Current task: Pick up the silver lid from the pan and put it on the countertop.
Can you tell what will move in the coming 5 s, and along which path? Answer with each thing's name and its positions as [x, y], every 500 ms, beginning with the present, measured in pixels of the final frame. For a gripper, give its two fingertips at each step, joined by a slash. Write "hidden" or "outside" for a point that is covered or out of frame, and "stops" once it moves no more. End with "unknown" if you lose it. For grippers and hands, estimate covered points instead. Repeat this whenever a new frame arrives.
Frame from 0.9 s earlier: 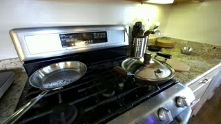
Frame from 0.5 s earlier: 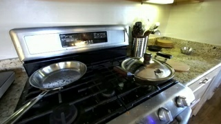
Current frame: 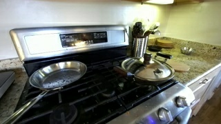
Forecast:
silver lid with dark knob: [148, 68] [148, 68] [148, 68] [148, 68] [148, 68] [148, 68] [148, 68] [148, 68] [148, 68] [148, 65] [149, 60]
gripper: outside [215, 29]/[210, 29] [208, 30]/[204, 32] [201, 30]/[196, 32] [179, 43]/[172, 47] [170, 45]/[164, 49] [160, 50]/[154, 54] [154, 54]/[147, 58] [149, 57]/[144, 61] [148, 58]/[144, 61] [148, 53]/[145, 55]

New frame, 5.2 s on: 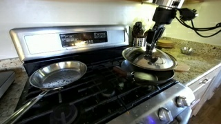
silver lid with dark knob: [150, 58] [162, 50] [173, 41] [185, 39] [186, 47] [182, 54] [178, 59] [176, 64] [176, 66] stops
gripper: [151, 48]/[147, 50] [159, 36]/[155, 38] [173, 32]/[169, 32] [188, 32]/[183, 33] [191, 40]/[185, 41] [185, 48]/[179, 48] [180, 52]/[174, 53] [179, 60]/[173, 60] [180, 60]/[174, 61] [183, 59]/[173, 61] [189, 52]/[177, 54]

